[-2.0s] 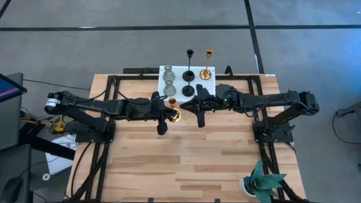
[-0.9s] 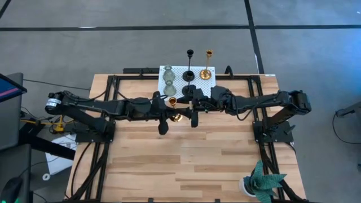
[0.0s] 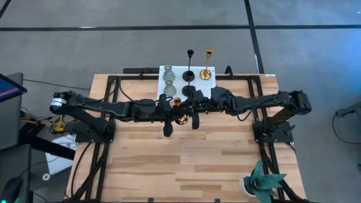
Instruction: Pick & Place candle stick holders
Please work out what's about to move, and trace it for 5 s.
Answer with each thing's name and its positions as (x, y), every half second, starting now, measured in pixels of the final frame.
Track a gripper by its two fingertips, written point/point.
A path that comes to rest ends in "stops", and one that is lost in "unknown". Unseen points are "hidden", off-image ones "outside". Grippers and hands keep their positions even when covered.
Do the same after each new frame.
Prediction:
short gold candlestick holder: (180, 112) (181, 109) (191, 101) (201, 96) (209, 95) (214, 95) (219, 96) (211, 90) (207, 86) (206, 84) (206, 84)
robot's left gripper: (183, 114)/(183, 115) (183, 112)/(183, 114) (177, 108)/(177, 111) (173, 107)/(173, 111) (173, 107)/(173, 111) (173, 106)/(173, 109) stops
robot's right gripper: (173, 107)/(173, 107) (175, 104)/(175, 104) (182, 96)/(182, 96) (196, 89)/(196, 89) (206, 89)/(206, 89) (219, 91)/(219, 91) (217, 89)/(217, 89) (209, 81)/(209, 81) (204, 80)/(204, 80) stops

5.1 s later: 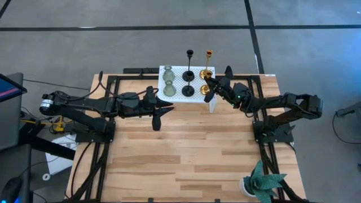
robot's left gripper: (173, 104)/(173, 108) (173, 104)/(173, 108) (173, 104)/(173, 108) (169, 104)/(170, 107) (149, 107)/(149, 108) (141, 112)/(141, 112) (132, 108)/(132, 108) stops
robot's right gripper: (203, 78)/(203, 78) (201, 82)/(204, 78) (201, 85)/(208, 77) (212, 91)/(218, 82) (224, 94)/(226, 89) (235, 99)/(235, 99) (245, 100)/(245, 100) (248, 100)/(248, 100) (240, 106)/(240, 106) (231, 114)/(231, 114) (227, 119)/(227, 119)

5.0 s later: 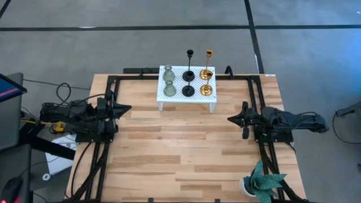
robot's left gripper: (133, 107)/(133, 107) (133, 106)/(133, 106) (141, 119)/(141, 119) (143, 125)/(143, 125) (144, 125)/(144, 126) (145, 127)/(145, 127) (147, 129)/(147, 129) stops

